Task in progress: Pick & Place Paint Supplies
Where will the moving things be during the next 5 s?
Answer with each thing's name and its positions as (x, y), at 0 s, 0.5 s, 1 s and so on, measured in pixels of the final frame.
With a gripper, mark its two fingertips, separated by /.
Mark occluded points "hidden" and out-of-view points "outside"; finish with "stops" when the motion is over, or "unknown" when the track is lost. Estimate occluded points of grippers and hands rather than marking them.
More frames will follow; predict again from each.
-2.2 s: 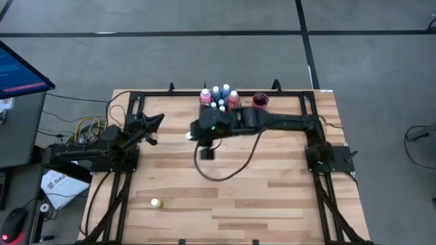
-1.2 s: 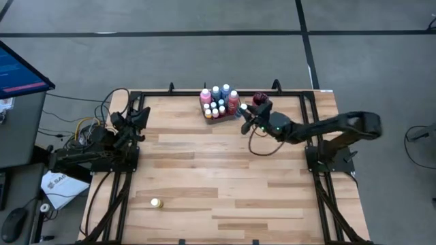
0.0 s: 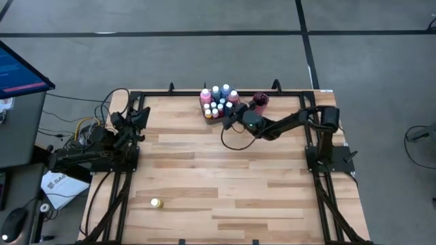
robot's right gripper: (226, 106)/(230, 103) (223, 107)/(228, 104) (223, 109)/(229, 106) (221, 105)/(230, 99) (206, 120)/(213, 110) (164, 175)/(166, 160) (148, 203)/(147, 187) (149, 203)/(149, 188) (151, 207)/(149, 193) (153, 208)/(151, 194) (154, 211)/(152, 197)

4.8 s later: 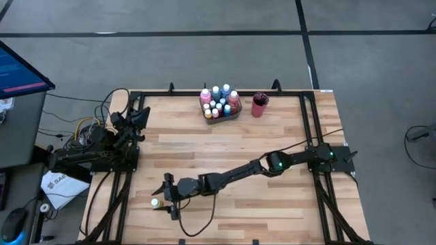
small yellow paint bottle: (157, 203) (157, 203) (157, 203) (157, 203) (156, 195) (184, 178) (226, 129) (234, 110) stops
robot's right gripper: (153, 209)/(151, 195) (154, 211)/(152, 197) (154, 208)/(153, 200) (154, 206)/(153, 201) (151, 195)/(151, 190) (177, 177)/(177, 173) (222, 130)/(225, 127) (236, 104)/(239, 101) (232, 105)/(235, 103) stops

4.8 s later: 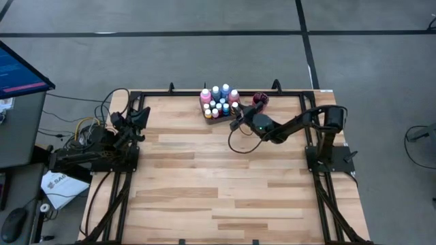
robot's left gripper: (149, 108)/(149, 108) (149, 108)/(149, 108) (149, 108)/(149, 108) (149, 108)/(149, 108) (152, 108)/(152, 109) (160, 111)/(160, 111) (158, 111)/(158, 111) (147, 107)/(147, 107) stops
robot's right gripper: (233, 106)/(236, 103) (230, 108)/(235, 105) (227, 109)/(234, 104) (251, 90)/(257, 84) (279, 115)/(279, 115) (282, 125)/(282, 125) (274, 142)/(274, 142) stops

